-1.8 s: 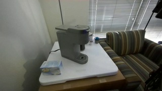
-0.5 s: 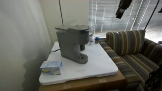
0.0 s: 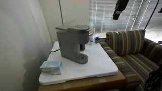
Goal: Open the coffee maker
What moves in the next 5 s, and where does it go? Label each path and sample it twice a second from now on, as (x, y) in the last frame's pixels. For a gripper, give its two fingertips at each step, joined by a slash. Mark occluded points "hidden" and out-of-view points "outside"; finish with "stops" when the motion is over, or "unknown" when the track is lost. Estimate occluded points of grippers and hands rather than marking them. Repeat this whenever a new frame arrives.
gripper: (114, 17)/(115, 19) (105, 21)/(104, 23) (103, 26)/(100, 28) (107, 29)/(103, 32) (106, 32)/(102, 35) (104, 32)/(98, 34) (102, 37)/(99, 38) (96, 37)/(96, 37) (93, 39)/(93, 40) (91, 38)/(91, 38) (90, 39)/(90, 39)

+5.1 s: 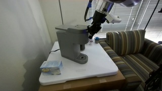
gray coffee maker: (72, 42) (72, 42) (72, 42) (72, 42) (71, 42) (71, 42) (71, 41) (71, 41) (71, 40) (70, 39) (69, 38)
gripper: (90, 39)/(90, 39) (93, 36)/(93, 36) (94, 32)/(94, 32) (91, 33)/(91, 33) (90, 32)/(89, 32) (89, 32)/(89, 32) (88, 26)/(88, 26) (87, 23)/(87, 23) (86, 21)/(86, 21) (83, 17)/(83, 17) (80, 15)/(80, 15)

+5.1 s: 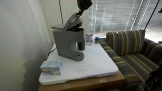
gray coffee maker: (69, 38) (68, 37) (67, 36) (67, 36) (66, 36) (66, 36) (66, 36) (65, 35) stops
gripper: (79, 15)/(79, 15) (76, 12)/(76, 12) (74, 12)/(74, 12) (73, 11)/(73, 11) (72, 11)/(72, 11) (73, 11)/(73, 11) (70, 10)/(70, 10) (66, 10)/(66, 10) (67, 10)/(67, 10) (79, 11)/(78, 11) (96, 9)/(92, 10)

